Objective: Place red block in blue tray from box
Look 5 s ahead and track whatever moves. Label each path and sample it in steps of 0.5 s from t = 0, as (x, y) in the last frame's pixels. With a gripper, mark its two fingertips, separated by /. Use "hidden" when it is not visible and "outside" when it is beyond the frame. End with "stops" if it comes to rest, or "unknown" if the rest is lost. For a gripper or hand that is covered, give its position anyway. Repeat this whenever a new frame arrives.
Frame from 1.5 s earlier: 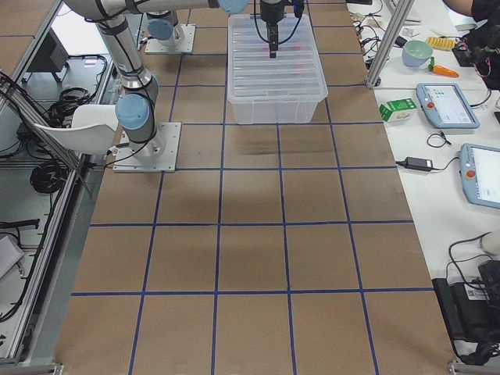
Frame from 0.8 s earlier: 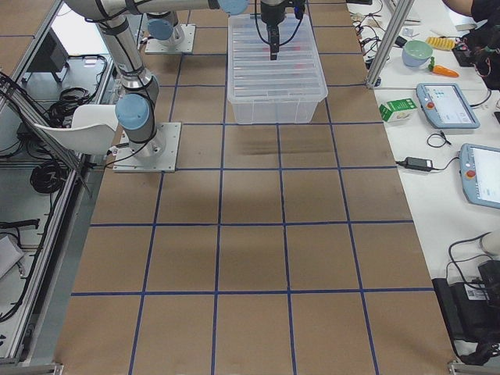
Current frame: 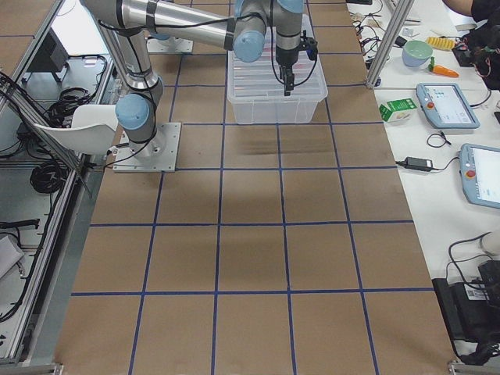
clear plastic box lid: (275, 55) (276, 57) (276, 58) (277, 63) (278, 69) (278, 75) (278, 78) (277, 82) (277, 85) stops
robot's left gripper: outside outside outside outside outside outside outside outside outside outside (274, 14)/(272, 25)
robot's right gripper: (283, 78)/(287, 94) (282, 94)/(287, 109) (285, 100)/(290, 116) (288, 112)/(292, 128) (288, 117)/(293, 134) (288, 122)/(293, 140) (288, 128)/(293, 146) (287, 132)/(292, 150) (288, 136)/(292, 155) stops

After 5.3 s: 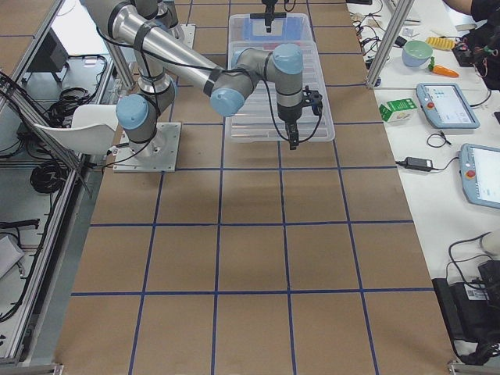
robot's left gripper: (272, 21)/(270, 31) (274, 31)/(271, 41) (271, 38)/(267, 47) (269, 43)/(266, 52) (270, 47)/(267, 56) (272, 50)/(269, 58) (272, 54)/(270, 59) (272, 54)/(271, 57) (280, 39)/(279, 42) (280, 6)/(280, 10) outside
robot's right gripper: (290, 131)/(294, 149) (278, 99)/(282, 118) (268, 80)/(270, 99) (271, 54)/(272, 71) (269, 45)/(268, 61) (269, 45)/(268, 61) (269, 45)/(269, 61) (269, 45)/(269, 61) (269, 45)/(269, 61) (269, 45)/(269, 61) (273, 53)/(273, 69)

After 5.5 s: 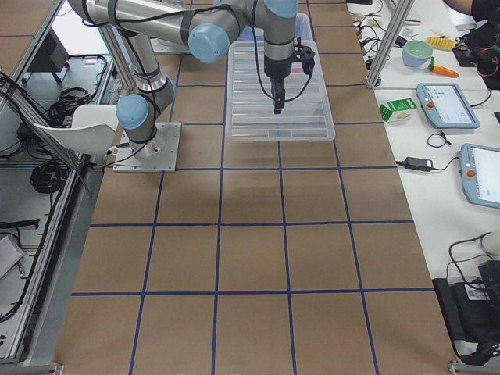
clear plastic box lid: (277, 88) (277, 88) (277, 88) (277, 88) (277, 84) (277, 77) (276, 67) (276, 58) stops
robot's left gripper: (267, 8)/(268, 10) (267, 14)/(269, 17) outside/(277, 3) outside outside outside outside outside stops
robot's right gripper: (275, 95)/(278, 115) (282, 136)/(287, 158) (281, 151)/(285, 172) (278, 150)/(282, 171) (280, 141)/(286, 161) (282, 131)/(288, 150) (284, 118)/(289, 136) (284, 106)/(289, 123) (284, 105)/(290, 122) (295, 95)/(300, 113) (281, 65)/(287, 83)

